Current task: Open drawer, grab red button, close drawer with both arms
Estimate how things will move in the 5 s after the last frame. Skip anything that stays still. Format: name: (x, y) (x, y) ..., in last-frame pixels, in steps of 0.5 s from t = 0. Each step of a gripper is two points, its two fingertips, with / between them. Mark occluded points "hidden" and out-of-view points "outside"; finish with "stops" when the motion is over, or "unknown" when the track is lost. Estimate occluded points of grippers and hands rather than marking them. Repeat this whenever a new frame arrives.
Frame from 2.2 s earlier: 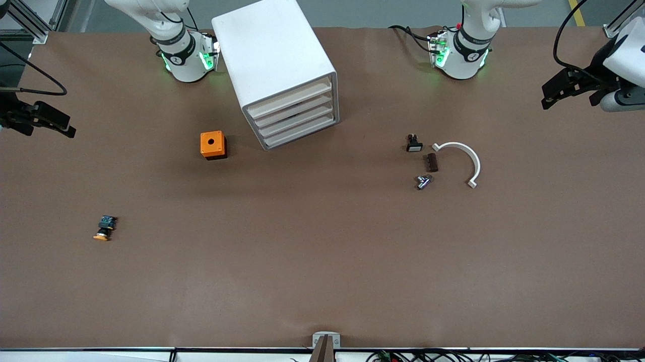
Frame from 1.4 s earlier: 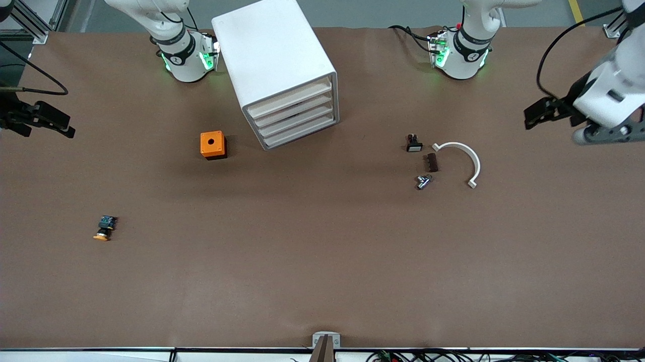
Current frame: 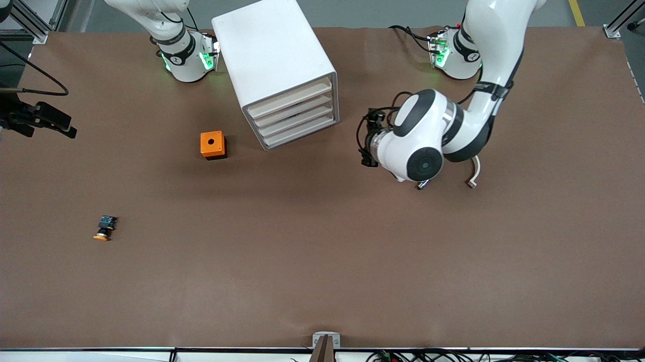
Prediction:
white drawer: (283, 88) (283, 88) (283, 88) (283, 88) (289, 102) (295, 117) (298, 121) stops
robot's left gripper: (359, 149)/(363, 119) (330, 130)/(327, 109) (318, 119)/(315, 104) (312, 111)/(309, 101) (313, 116)/(312, 113) (323, 145)/(323, 141) (329, 166)/(325, 149) (356, 199)/(352, 171) (390, 211)/(388, 177) (395, 211)/(393, 177) (391, 207)/(399, 174)
robot's right gripper: (34, 133)/(74, 134) (52, 152)/(88, 154) (47, 165)/(81, 168) (69, 163)/(101, 173) (122, 156)/(149, 174) (190, 141)/(213, 165) (255, 138)/(272, 164) (290, 129)/(302, 155) (297, 121)/(308, 146) (299, 124)/(309, 147) (305, 131)/(310, 143)

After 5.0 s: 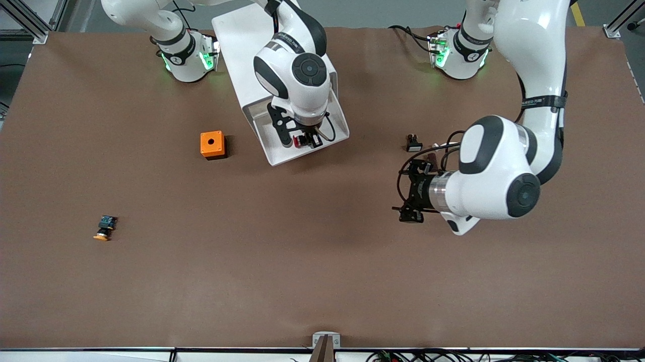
white drawer: (298, 122) (298, 122) (298, 122) (293, 112) (287, 99) (286, 95) (284, 91) stops
red push button: (304, 140) (273, 150) (204, 180) (148, 210) (132, 221) (135, 225) (138, 228) stops
robot's left gripper: (394, 208)/(400, 175) (364, 197)/(380, 170) (332, 186)/(351, 165) (309, 158)/(330, 142) (296, 130)/(317, 114) (304, 138)/(324, 122) (369, 187)/(389, 164) (461, 184)/(488, 162) (526, 156)/(561, 141) (554, 123)/(593, 115) (544, 108)/(585, 102)
robot's right gripper: (305, 131)/(310, 143) (285, 136)/(293, 147) (193, 171)/(206, 178) (140, 205)/(153, 208) (122, 221)/(135, 222) (127, 227)/(140, 227) (126, 227)/(143, 228) (122, 220)/(149, 221) (125, 202)/(156, 203) (95, 196)/(130, 198) (74, 193)/(110, 195)

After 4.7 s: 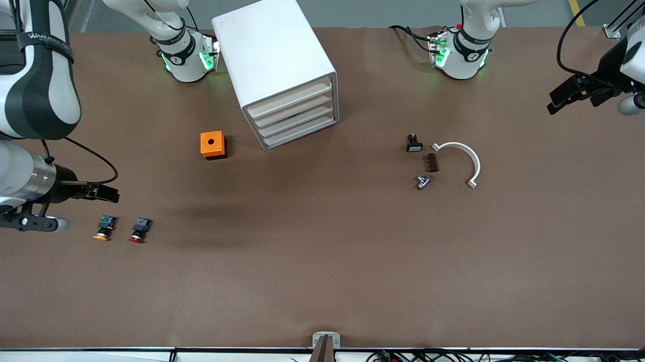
robot's left gripper: (550, 114)/(590, 106) (540, 108)/(582, 102) (535, 108)/(577, 102) (534, 108)/(576, 103) (537, 109)/(578, 103) (535, 109)/(576, 103) (534, 109)/(576, 104) (535, 110)/(577, 105) (540, 110)/(582, 104) (546, 116)/(588, 109) (546, 116)/(589, 111)
robot's right gripper: (82, 195)/(117, 198) (70, 190)/(108, 191) (45, 176)/(86, 178) (44, 153)/(84, 155) (54, 144)/(94, 144) (46, 152)/(87, 147) (50, 151)/(91, 146) (49, 146)/(89, 141) (46, 143)/(87, 139) (42, 137)/(83, 133) (42, 137)/(83, 133)

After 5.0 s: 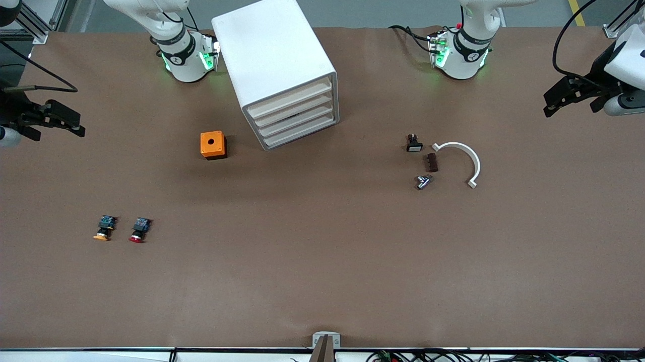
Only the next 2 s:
robot's left gripper: (546, 116)/(589, 111) (570, 114)/(613, 110) stops

